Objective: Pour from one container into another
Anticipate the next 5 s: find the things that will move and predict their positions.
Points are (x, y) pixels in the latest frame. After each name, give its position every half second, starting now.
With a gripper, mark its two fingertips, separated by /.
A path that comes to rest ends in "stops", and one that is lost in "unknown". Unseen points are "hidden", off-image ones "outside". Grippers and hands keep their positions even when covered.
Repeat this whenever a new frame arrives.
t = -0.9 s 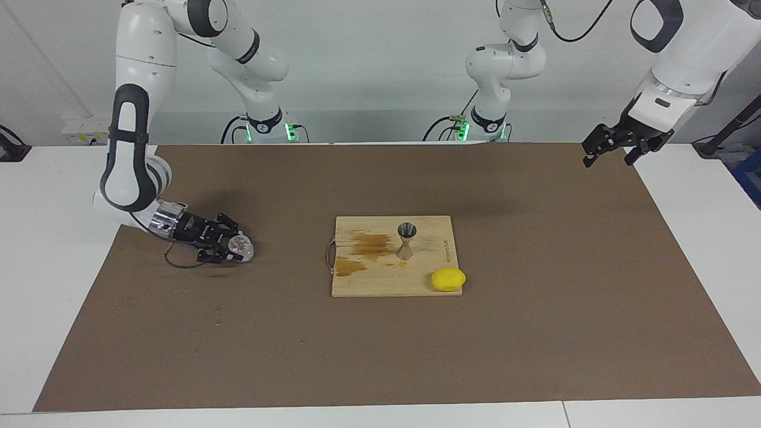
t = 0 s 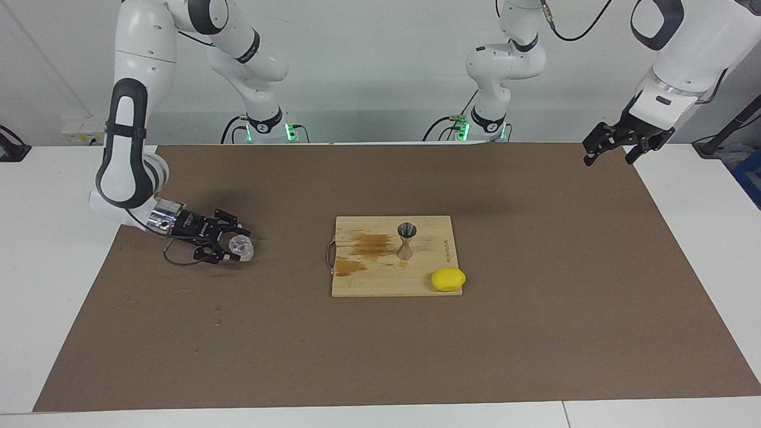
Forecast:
robot's right gripper: (250, 236)/(242, 258) (243, 215)/(234, 241) (227, 196)/(236, 218) (195, 191)/(222, 205) (161, 168)/(197, 179) (151, 149)/(190, 161) (151, 149)/(193, 154) (148, 147)/(190, 153) (141, 147)/(183, 154) (146, 149)/(189, 153) (149, 147)/(191, 150)

